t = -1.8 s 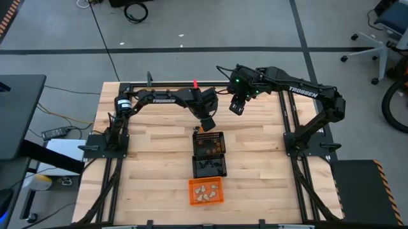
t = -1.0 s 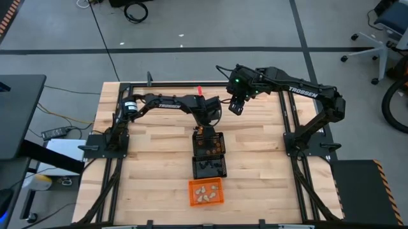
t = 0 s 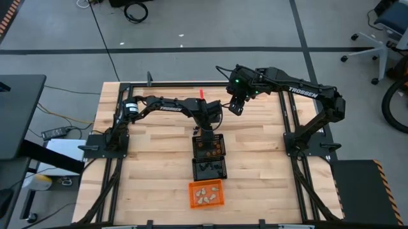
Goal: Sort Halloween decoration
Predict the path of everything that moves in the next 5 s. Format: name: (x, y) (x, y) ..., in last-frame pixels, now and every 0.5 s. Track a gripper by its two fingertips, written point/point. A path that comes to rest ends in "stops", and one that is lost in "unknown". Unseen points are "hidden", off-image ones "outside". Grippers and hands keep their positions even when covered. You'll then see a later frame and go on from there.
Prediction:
small white ghost: hidden hidden hidden hidden hidden (201, 169) (203, 184) (205, 190) stops
robot's left gripper: (208, 126)/(209, 131) (209, 128)/(209, 129) (208, 124)/(208, 124) (208, 124)/(208, 124) (205, 125)/(205, 125) (201, 159)/(201, 159) (201, 183)/(201, 183) (203, 191)/(203, 191) (201, 188)/(200, 193) (197, 162)/(196, 168) (185, 143)/(185, 148)
robot's right gripper: (230, 103)/(233, 97) (230, 103)/(233, 97) (230, 103)/(233, 97) (230, 103)/(233, 97) (235, 100)/(238, 94) (238, 94)/(241, 88) (241, 101)/(246, 97) (237, 116)/(242, 113) (236, 127)/(241, 123) (234, 127)/(238, 122) (215, 124)/(219, 119)

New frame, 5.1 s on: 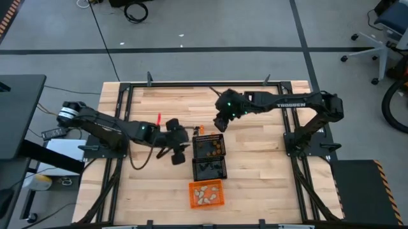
robot's left gripper: (188, 139)/(189, 145) (192, 118)/(195, 122) (201, 119)/(205, 123) (202, 121)/(207, 128) (200, 122)/(205, 129) (202, 126)/(204, 130) (203, 127)/(204, 129) (201, 124)/(203, 126) (203, 125)/(203, 125) (206, 123)/(208, 127) (204, 126)/(207, 131)
robot's right gripper: (214, 120)/(217, 116) (214, 115)/(216, 110) (216, 115)/(218, 110) (228, 113)/(230, 109) (227, 112)/(229, 107) (227, 112)/(229, 107) (227, 112)/(229, 107) (227, 112)/(229, 107) (227, 112)/(229, 108) (224, 112)/(226, 108) (224, 113)/(226, 108)

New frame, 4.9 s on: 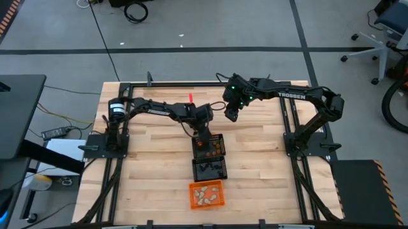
robot's left gripper: (204, 126)/(207, 131) (203, 127)/(205, 132) (202, 128)/(203, 131) (198, 126)/(198, 126) (186, 128)/(186, 128) (182, 140)/(183, 144) (179, 139)/(181, 146) (180, 138)/(181, 144) (177, 137)/(178, 143) (177, 136)/(179, 141) (176, 134)/(179, 141)

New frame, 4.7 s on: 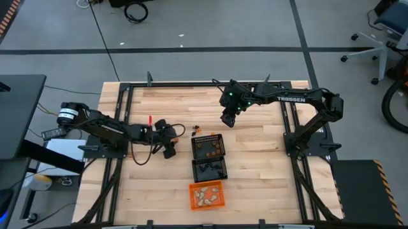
small orange pumpkin: (175, 140) (175, 140) (175, 139) (176, 140) (180, 146) (186, 149) (193, 147) (204, 147) (214, 148) stops
robot's left gripper: (176, 135)/(178, 142) (177, 136)/(180, 142) (177, 137)/(179, 143) (177, 139)/(178, 142) (181, 141)/(182, 144) (185, 154)/(186, 156) (194, 143)/(195, 145) (194, 140)/(196, 145) (194, 135)/(196, 139) (187, 118)/(191, 122) (191, 121)/(193, 127)

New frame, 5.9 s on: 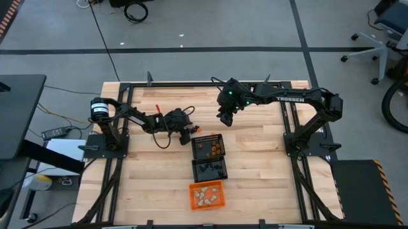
robot's left gripper: (193, 124)/(195, 129) (194, 126)/(195, 131) (195, 129)/(195, 130) (196, 128)/(196, 128) (204, 119)/(206, 123) (204, 117)/(205, 122) (203, 121)/(204, 126) (202, 123)/(203, 125) (201, 123)/(202, 124) (198, 120)/(198, 121) (204, 141)/(204, 142)

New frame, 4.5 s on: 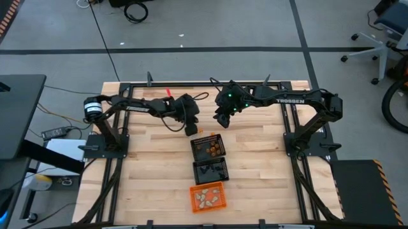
robot's left gripper: (198, 120)/(198, 121) (204, 141)/(204, 142) (207, 160)/(207, 161) (210, 168)/(210, 170) (208, 158)/(208, 164) (204, 131)/(206, 136) (200, 123)/(202, 128) (201, 125)/(202, 132) (202, 128)/(203, 135) stops
robot's right gripper: (213, 117)/(215, 113) (214, 114)/(216, 109) (226, 121)/(230, 117) (220, 126)/(223, 123) (222, 128)/(226, 124) (221, 128)/(223, 124) (227, 121)/(230, 116) stops

